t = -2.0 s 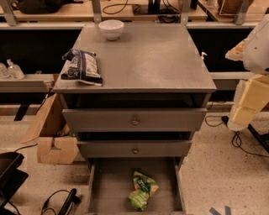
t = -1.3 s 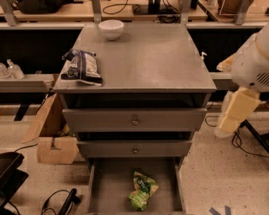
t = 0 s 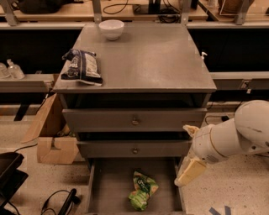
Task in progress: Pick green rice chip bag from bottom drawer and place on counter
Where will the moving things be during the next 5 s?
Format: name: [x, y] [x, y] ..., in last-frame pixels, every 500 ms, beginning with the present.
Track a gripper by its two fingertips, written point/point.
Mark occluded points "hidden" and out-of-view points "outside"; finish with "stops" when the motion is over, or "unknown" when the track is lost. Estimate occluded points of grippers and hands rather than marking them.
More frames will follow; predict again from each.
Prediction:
green rice chip bag: [143, 190] [143, 190] [143, 190] [143, 190] [143, 190] [143, 190] [143, 190] [143, 190] [142, 191] [141, 191] [137, 192]
white gripper with yellow fingers: [178, 184]/[185, 127] [166, 199]/[172, 144] [152, 206]/[159, 157] [143, 209]/[152, 165] [140, 210]/[150, 168] [139, 206]/[151, 172] [141, 201]/[153, 175] [139, 202]/[149, 179] [136, 204]/[146, 182] [133, 204]/[143, 184] [132, 204]/[140, 189]

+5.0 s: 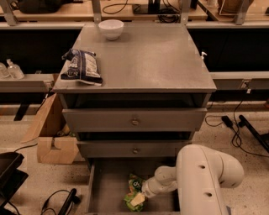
green rice chip bag: [137, 192] [137, 192] [139, 192] [146, 192] [163, 191] [180, 190] [194, 189] [190, 179] [185, 169] [180, 142] [170, 116]
white gripper with yellow fingers: [132, 204]/[140, 189] [132, 203]/[137, 193] [135, 203]/[140, 192] [143, 202]/[148, 191] [161, 203]/[165, 189] [180, 204]/[183, 187] [195, 204]/[198, 185] [191, 193]/[195, 174] [186, 182]/[191, 163] [179, 155]/[186, 136] [167, 130]/[177, 113]

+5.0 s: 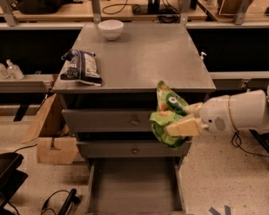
green rice chip bag: [170, 116] [167, 99] [165, 81] [159, 63] [147, 44] [147, 33] [154, 20] [152, 22] [149, 25] [142, 54] [142, 54]
white gripper with yellow fingers: [167, 130]/[177, 113] [164, 113]/[175, 95] [162, 95]/[173, 78] [157, 76]/[168, 60] [147, 56]/[155, 41] [146, 45]/[154, 31] [152, 32]/[160, 18] [150, 34]/[158, 20] [147, 36]/[156, 21] [146, 39]/[167, 11] [150, 31]/[173, 2]

